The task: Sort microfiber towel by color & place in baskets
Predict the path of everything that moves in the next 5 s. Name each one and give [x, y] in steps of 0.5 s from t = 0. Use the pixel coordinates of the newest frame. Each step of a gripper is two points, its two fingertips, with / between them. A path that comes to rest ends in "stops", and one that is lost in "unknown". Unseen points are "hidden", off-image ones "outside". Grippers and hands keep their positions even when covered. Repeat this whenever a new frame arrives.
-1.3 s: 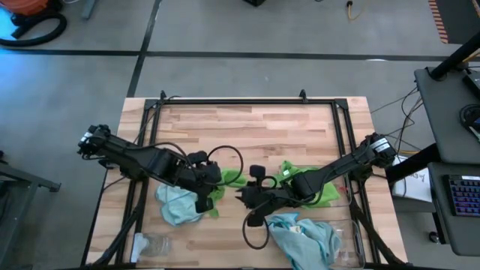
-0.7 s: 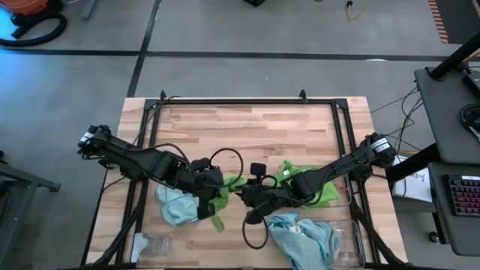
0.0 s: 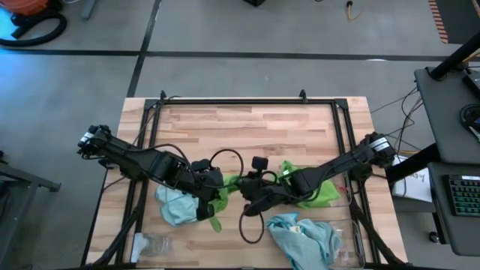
green microfiber towel: [223, 198] [223, 199] [223, 201] [223, 202] [223, 202] [224, 209] [231, 213] [252, 200] [268, 185] [281, 177] [293, 175]
robot's left gripper: [220, 196]/[220, 196] [220, 196]/[221, 196] [226, 197]/[226, 197] [226, 197]/[226, 197] [226, 197]/[226, 197] [224, 196]/[225, 199] [212, 186]/[214, 194] [205, 180]/[207, 188] [204, 176]/[206, 184] [198, 174]/[200, 182] [199, 173]/[201, 181]
robot's right gripper: [236, 182]/[237, 178] [239, 178]/[240, 174] [235, 184]/[235, 180] [232, 193]/[232, 190] [233, 195]/[233, 195] [235, 199]/[235, 199] [243, 198]/[243, 198] [262, 188]/[262, 188] [280, 173]/[280, 173] [297, 162]/[297, 162] [322, 154]/[322, 154]

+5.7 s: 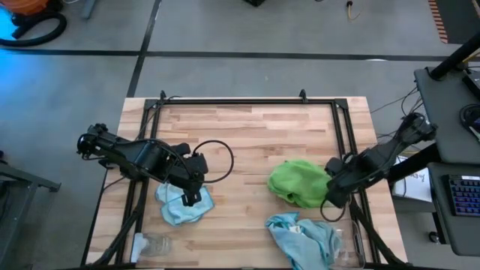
light blue microfiber towel: [183, 201] [183, 201] [183, 201] [183, 201] [183, 201] [183, 201] [183, 201] [183, 201] [183, 201] [184, 199] [190, 192]
robot's left gripper: [199, 173]/[201, 181] [199, 173]/[202, 181] [199, 173]/[202, 181] [199, 173]/[202, 181] [199, 173]/[202, 181] [199, 173]/[202, 181] [195, 181]/[197, 189] [182, 212]/[184, 219] [178, 210]/[180, 217] [178, 209]/[180, 216] [180, 201]/[182, 207]
robot's right gripper: [340, 188]/[340, 188] [342, 191]/[342, 191] [335, 197]/[335, 197] [319, 194]/[319, 194] [314, 193]/[314, 193] [300, 190]/[300, 184] [286, 198]/[286, 192] [285, 198]/[285, 194] stops

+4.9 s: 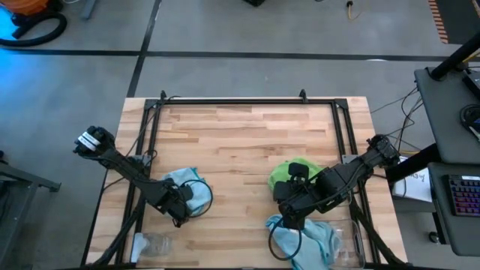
light blue microfiber towel: [186, 191] [204, 197] [222, 204] [235, 195] [233, 197] [233, 197] [234, 187] [234, 178] [234, 172] [231, 174] [231, 178]
robot's left gripper: [178, 201]/[181, 208] [182, 204]/[183, 204] [206, 212]/[206, 212] [222, 196]/[222, 196] [222, 196]/[222, 196] [222, 196]/[222, 196] [224, 185]/[224, 186] [225, 176]/[225, 177] [226, 174]/[226, 174] [225, 178]/[225, 178] [222, 174]/[222, 174]
robot's right gripper: [282, 199]/[283, 195] [281, 198]/[281, 194] [275, 191]/[276, 187] [262, 193]/[263, 189] [257, 183]/[258, 179] [255, 176]/[257, 169] [249, 178]/[251, 171] [246, 189]/[247, 182] [245, 194]/[246, 187] stops

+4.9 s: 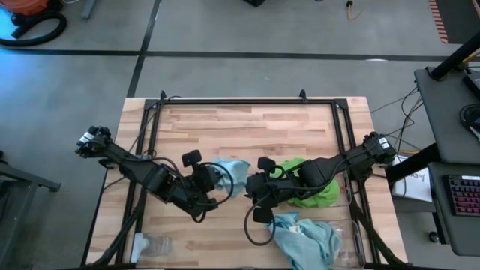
light blue microfiber towel: [229, 176] [235, 186] [234, 185] [235, 188] [238, 192] [240, 197] [243, 206] [248, 215] [261, 228] [290, 241] [315, 247]
robot's left gripper: [221, 174]/[221, 174] [230, 189]/[231, 189] [222, 181]/[222, 181] [230, 191]/[230, 191] [234, 194]/[234, 194] [235, 194]/[235, 194] [235, 193]/[235, 196] [220, 175]/[222, 186] [203, 160]/[207, 171] stops
robot's right gripper: [246, 194]/[246, 187] [246, 194]/[246, 187] [248, 195]/[249, 187] [248, 193]/[249, 186] [243, 195]/[244, 188] [245, 199]/[245, 198] [246, 202]/[246, 202] [250, 201]/[250, 201] [270, 227]/[270, 226] [303, 239]/[303, 239] [334, 260]/[334, 259]

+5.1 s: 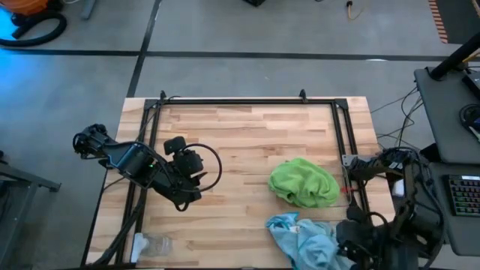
light blue microfiber towel: [320, 248] [324, 243] [327, 240] [328, 240] stops
robot's left gripper: [203, 161]/[207, 171] [203, 161]/[207, 171] [203, 161]/[206, 171] [204, 160]/[206, 171] [204, 160]/[206, 171] [204, 160]/[206, 171] [204, 160]/[206, 171] [214, 158]/[216, 169] [188, 146]/[192, 156] [187, 156]/[190, 166] [187, 159]/[190, 167]
robot's right gripper: [336, 253]/[336, 253] [339, 250]/[339, 250] [330, 252]/[330, 251] [341, 243]/[341, 242] [340, 250]/[342, 249] [335, 247]/[339, 243] [328, 254]/[331, 249] [282, 207]/[284, 202] [288, 175]/[290, 171] [302, 169]/[303, 166] [305, 173]/[306, 170]

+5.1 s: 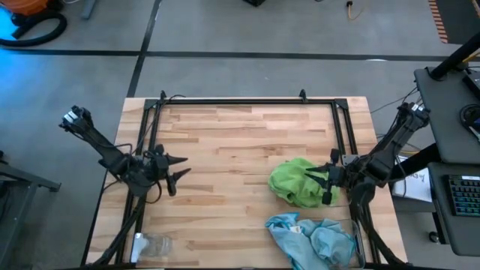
robot's left gripper: [188, 160]/[191, 168] [189, 162]/[192, 170] [190, 163]/[193, 171] [191, 165]/[193, 173] [190, 165]/[193, 173] [187, 161]/[189, 169] [185, 159]/[186, 165] [184, 153]/[185, 158] [179, 137]/[183, 141] [176, 130]/[180, 133] [168, 121]/[173, 123]
robot's right gripper: [305, 174]/[306, 171] [304, 175]/[305, 172] [304, 184]/[304, 180] [304, 183]/[304, 180] [305, 183]/[305, 180] [309, 178]/[308, 175] [310, 176]/[310, 173] [312, 174]/[311, 171] [312, 174]/[311, 171] [306, 159]/[307, 157] [310, 135]/[311, 134]

